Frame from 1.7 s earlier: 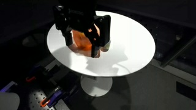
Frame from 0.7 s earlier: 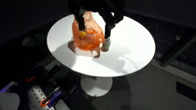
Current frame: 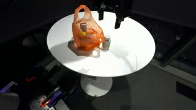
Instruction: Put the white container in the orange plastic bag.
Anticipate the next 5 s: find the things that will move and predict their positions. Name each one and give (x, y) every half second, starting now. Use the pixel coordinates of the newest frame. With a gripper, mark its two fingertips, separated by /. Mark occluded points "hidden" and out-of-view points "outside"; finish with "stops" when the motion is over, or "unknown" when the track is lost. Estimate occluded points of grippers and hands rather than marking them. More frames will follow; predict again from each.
white container: (107, 43) (107, 43) (107, 43) (107, 43) (107, 43) (107, 43) (108, 43) (110, 38) (110, 29) (107, 21) (107, 21)
gripper: (116, 29)/(101, 21) (120, 26)/(106, 19) (120, 30)/(108, 22) (119, 34)/(111, 26) (116, 37)/(108, 30) (112, 39)/(105, 33) (111, 40)/(108, 37) (114, 36)/(111, 33) (115, 22)/(111, 20) (112, 15)/(108, 12) (112, 15)/(107, 13)

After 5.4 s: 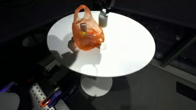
white container: (103, 19) (96, 22) (91, 28) (90, 32) (91, 34) (91, 37) (91, 39) stops
gripper: (107, 14)/(103, 11) (100, 17)/(96, 15) (95, 23)/(91, 21) (94, 28)/(90, 26) (95, 30)/(90, 28) (96, 33)/(92, 31) (95, 36)/(91, 33) (94, 37)/(91, 34) (97, 36)/(90, 30) (100, 28)/(91, 22) (101, 9)/(88, 5)

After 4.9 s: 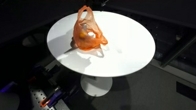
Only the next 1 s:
gripper: (101, 12)/(89, 8) outside outside

